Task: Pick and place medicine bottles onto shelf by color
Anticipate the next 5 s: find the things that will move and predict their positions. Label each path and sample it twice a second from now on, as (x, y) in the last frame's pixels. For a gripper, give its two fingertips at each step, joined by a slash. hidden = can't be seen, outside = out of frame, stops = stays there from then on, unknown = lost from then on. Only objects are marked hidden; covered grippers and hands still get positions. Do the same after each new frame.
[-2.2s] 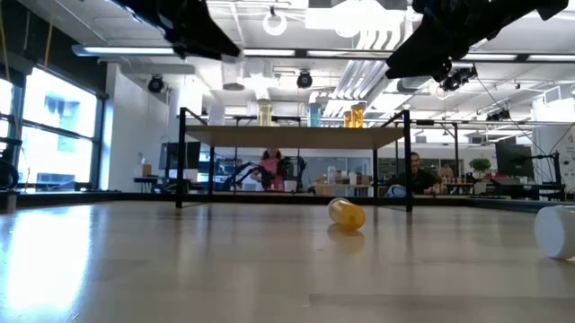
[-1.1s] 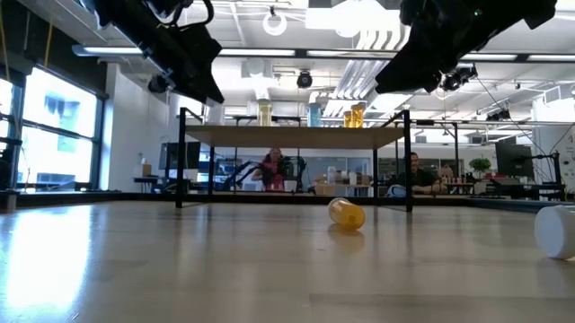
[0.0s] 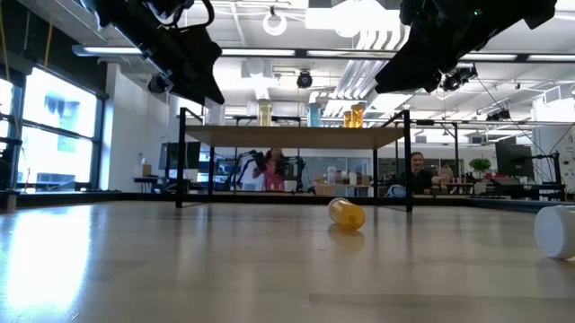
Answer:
robot's left gripper: (211, 106)/(222, 103) (207, 83)/(217, 79) (214, 55)/(218, 42) (214, 77)/(216, 64) (225, 56)/(224, 40) (239, 76)/(239, 61) (234, 74)/(234, 64) (214, 78)/(213, 70) stops
robot's right gripper: (376, 83)/(376, 92) (376, 82)/(376, 92) (376, 83)/(376, 93) (394, 102)/(395, 113) (492, 145)/(492, 157) (462, 116)/(465, 133) (405, 44)/(408, 68) (372, 29)/(377, 51) (387, 88)/(396, 102) (376, 97)/(387, 109) (356, 82)/(372, 100)

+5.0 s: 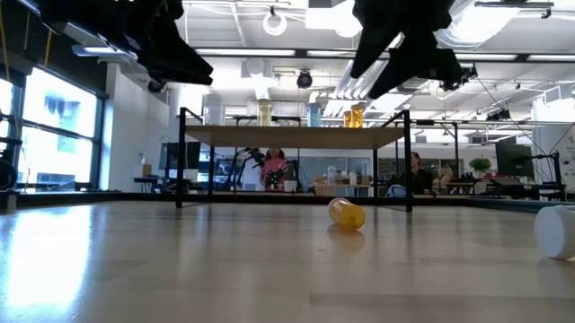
orange medicine bottle: (346, 214) (346, 214) (349, 214) (346, 201) (317, 141) (288, 80) (265, 22) hidden hidden hidden hidden
robot's left gripper: (212, 82)/(212, 73) (188, 113)/(189, 102) (189, 112)/(190, 102) (189, 113)/(189, 103) (188, 112)/(185, 101) (201, 82)/(190, 65) (224, 37)/(215, 16) outside outside outside outside
robot's right gripper: (356, 82)/(372, 100) (352, 151)/(373, 165) (339, 188)/(363, 200) (344, 221)/(369, 230) (351, 222)/(362, 226) (275, 114)/(284, 122) (264, 24)/(271, 29) outside outside outside outside

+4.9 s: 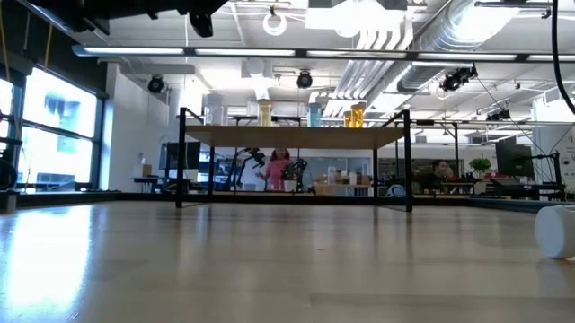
orange medicine bottle: hidden hidden (233, 75) (244, 67) (255, 59) (259, 56) (259, 56) (261, 52) (272, 37) (303, 18) (352, 25)
robot's left gripper: outside (248, 46)/(249, 42) (235, 79)/(234, 75) (256, 69)/(255, 65) (265, 57)/(264, 52) (265, 58)/(265, 54) (264, 58)/(265, 55) (265, 56)/(263, 51) (262, 62)/(263, 58) (247, 54)/(248, 50) (243, 56)/(242, 52)
robot's right gripper: outside (285, 37)/(297, 45) (255, 18)/(261, 31) (241, 23)/(246, 37) (247, 30)/(252, 44) (253, 37)/(257, 47) (254, 40)/(257, 47) (255, 40)/(258, 47) (263, 30)/(267, 36) outside/(299, 1) (346, 15)/(350, 16)

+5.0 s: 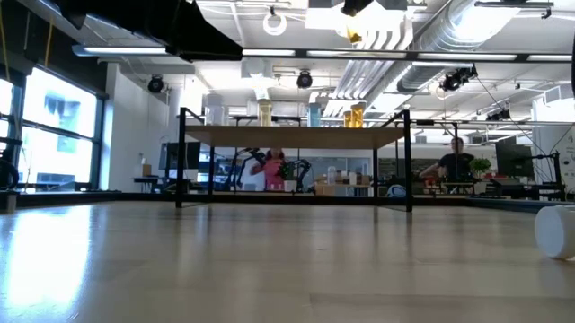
orange medicine bottle: (352, 25) (367, 52) (369, 80) (365, 100) (364, 108) stops
robot's left gripper: (243, 56)/(242, 52) (242, 57)/(242, 53) (243, 57)/(243, 52) (243, 57)/(243, 51) (243, 56)/(243, 51) (243, 56)/(243, 51) (243, 56)/(243, 51) (240, 64)/(240, 58) (239, 65)/(239, 60) (238, 68)/(238, 64) (242, 58)/(242, 54)
robot's right gripper: (346, 15)/(350, 16) (362, 49)/(367, 49) (370, 67)/(376, 70) (359, 95)/(365, 98) (359, 104)/(364, 106) (358, 104)/(366, 107) (357, 102)/(367, 106) (362, 80)/(371, 86) (391, 78)/(400, 86) (430, 71)/(438, 82) (491, 104)/(498, 111)

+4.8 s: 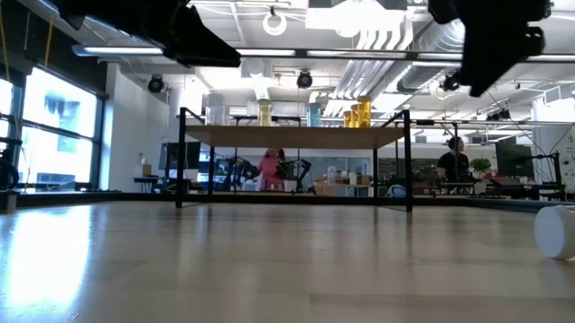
clear medicine bottle with red label: hidden hidden hidden hidden hidden hidden (516, 205) (387, 152) (330, 103) (298, 58) (274, 22)
robot's left gripper: (240, 64)/(240, 60) (244, 54)/(244, 49) (244, 54)/(244, 49) (243, 55)/(244, 49) (243, 55)/(244, 49) (243, 57)/(243, 52) (241, 74)/(240, 72) (229, 96)/(223, 99) (229, 97)/(219, 100) (237, 67)/(224, 75) (238, 34)/(225, 54)
robot's right gripper: (463, 86)/(473, 97) (532, 144)/(532, 145) outside/(573, 174) outside outside/(566, 218) outside (544, 224)/(538, 222) (366, 151)/(367, 156) (277, 68)/(282, 77) (254, 18)/(259, 30) (261, 18)/(267, 31)

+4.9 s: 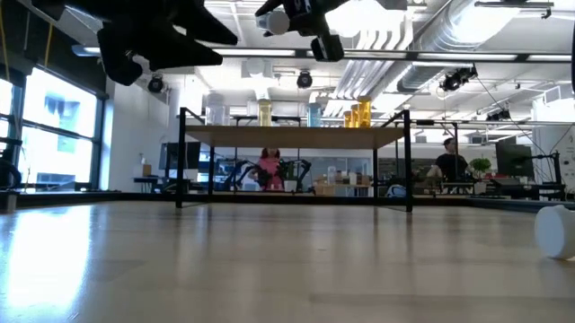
clear medicine bottle with red label: (273, 22) (279, 22) (282, 22) (282, 22) (282, 22) (282, 24) (279, 33) (271, 52) (270, 63) (269, 74) (271, 71)
robot's left gripper: (236, 44)/(223, 61) (256, 10)/(247, 42) outside/(281, 33) (300, 3)/(300, 40) (300, 16)/(299, 34) (300, 18)/(299, 34) (294, 28)/(295, 40) (283, 47)/(288, 52) (280, 68)/(286, 69) (279, 73)/(286, 74) (282, 66)/(288, 66)
robot's right gripper: (260, 18)/(265, 31) (268, 22)/(275, 35) (269, 21)/(275, 34) (269, 20)/(275, 33) (269, 21)/(275, 34) (267, 20)/(276, 41) (274, 14)/(283, 42) (302, 13)/(308, 32) (287, 26)/(298, 41) (267, 45)/(283, 62) (267, 46)/(284, 63)

